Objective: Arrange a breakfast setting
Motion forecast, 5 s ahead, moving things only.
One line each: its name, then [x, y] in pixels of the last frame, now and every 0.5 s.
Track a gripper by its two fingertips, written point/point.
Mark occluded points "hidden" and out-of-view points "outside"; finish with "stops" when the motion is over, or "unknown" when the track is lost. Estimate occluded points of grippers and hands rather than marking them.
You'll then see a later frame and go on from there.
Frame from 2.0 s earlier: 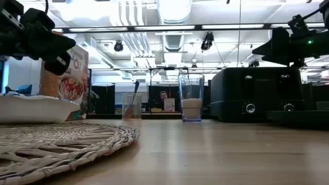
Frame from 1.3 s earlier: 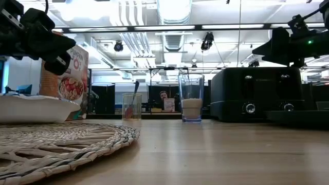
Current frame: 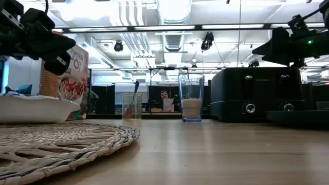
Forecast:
robot's right gripper: [254, 55]/[262, 60] [254, 55]/[262, 60] [254, 55]/[262, 60] [254, 55]/[262, 60] [254, 55]/[262, 60] [254, 50]/[262, 57] [254, 50]/[262, 58] [253, 46]/[260, 55] [255, 27]/[258, 39] [257, 21]/[258, 37] [239, 19]/[242, 32]

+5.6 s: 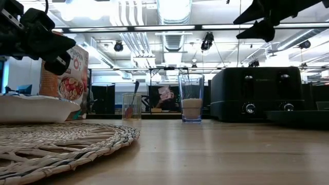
dark shallow plate: [307, 119] [307, 119] [307, 119] [307, 119] [307, 119] [307, 119] [306, 119] [300, 119] [283, 118] [263, 117] [243, 116]
robot's left gripper: [74, 44]/[74, 44] [81, 32]/[81, 32] [84, 22]/[84, 22] outside [106, 2]/[106, 2] [97, 8]/[97, 8] outside outside outside stops
robot's right gripper: [235, 20]/[236, 33] [232, 25]/[235, 39] [225, 37]/[230, 51] [238, 70]/[250, 80] [260, 86]/[277, 94] [281, 119]/[301, 119] [291, 131]/[304, 128] [286, 125]/[289, 126] [243, 94]/[243, 95] [230, 87]/[229, 88] [234, 118]/[233, 120]

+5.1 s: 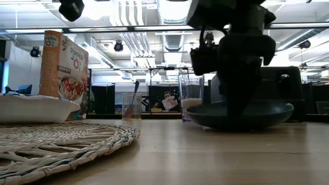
round woven placemat: [44, 145] [44, 145] [44, 145] [44, 145] [56, 146] [93, 147] [135, 147] [152, 147] [152, 147] [179, 145] [197, 142]
dark shallow plate: [240, 116] [235, 117] [231, 119] [230, 119] [230, 119] [247, 119] [268, 118] [276, 118] [276, 119] [286, 118] [292, 118]
white paper bowl with blue rim: [29, 109] [29, 109] [29, 109] [29, 109] [41, 109] [67, 111] [95, 113] [106, 114] stops
robot's right gripper: [230, 120]/[229, 123] [194, 77]/[195, 85] [131, 44]/[134, 53] [98, 98]/[103, 102] [119, 130]/[120, 130] [191, 148]/[187, 146] [255, 126]/[249, 125] [220, 103]/[216, 105] [131, 106]/[131, 109] [175, 134]/[173, 133] [192, 136]/[189, 134]

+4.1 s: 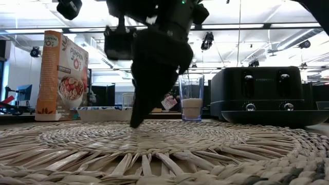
round woven placemat: [152, 147] [186, 145] [199, 141] [199, 140] [199, 139] [199, 139] [199, 139] [199, 139] [195, 140] [182, 143] [167, 146]
dark shallow plate: [276, 119] [288, 118] [294, 118] [294, 118] [295, 118] [295, 118] [295, 118] [299, 118] [292, 114] [262, 103] [235, 88]
robot's right gripper: [134, 115]/[134, 117] [186, 135]/[183, 134] [191, 135]/[188, 133] [178, 99]/[178, 99] [227, 84]/[226, 84] [278, 97]/[279, 96] [277, 105]/[281, 105] [283, 121]/[286, 120] [284, 118]/[284, 118] [261, 86]/[261, 86] [257, 58]/[257, 58]

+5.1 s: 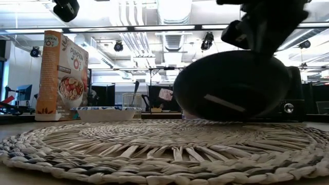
round woven placemat: [167, 146] [162, 147] [161, 148] [161, 148] [161, 148] [160, 148] [187, 145] [207, 141] stops
dark shallow plate: [232, 86] [242, 110] [250, 118] [250, 118] [250, 118] [249, 118] [263, 117] [276, 117] stops
robot's left gripper: outside outside outside outside outside outside outside outside [75, 37]/[72, 31] [91, 68]/[88, 67] [95, 98]/[91, 100]
robot's right gripper: [263, 55]/[263, 55] [284, 95]/[284, 95] [275, 33]/[260, 49] [147, 38]/[147, 43] [112, 84]/[113, 85] [104, 120]/[105, 120] [135, 133]/[135, 133] [141, 85]/[141, 86] [174, 36]/[174, 40] [209, 52]/[207, 54] [242, 66]/[240, 67]

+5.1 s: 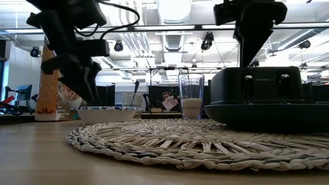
white paper bowl with blue rim: [106, 114] [106, 114] [109, 112] [121, 96] [131, 94] [145, 96] [151, 110] stops
robot's left gripper: [95, 101]/[91, 103] [95, 113]/[91, 115] [99, 110]/[99, 110] [99, 85]/[99, 85] [90, 87]/[90, 87] [102, 93]/[101, 93] [106, 94]/[93, 95] [101, 74]/[85, 76] [109, 74]/[100, 76] [113, 80]/[108, 83] [117, 79]/[113, 82]
robot's right gripper: [243, 64]/[242, 65] [246, 61]/[245, 64] [247, 63]/[246, 66] [248, 63]/[247, 66] [243, 63]/[243, 65] [239, 60]/[238, 63] [238, 60]/[238, 63] [238, 60]/[238, 63] [222, 55]/[223, 57] [196, 53]/[197, 52] [196, 71]/[196, 70]

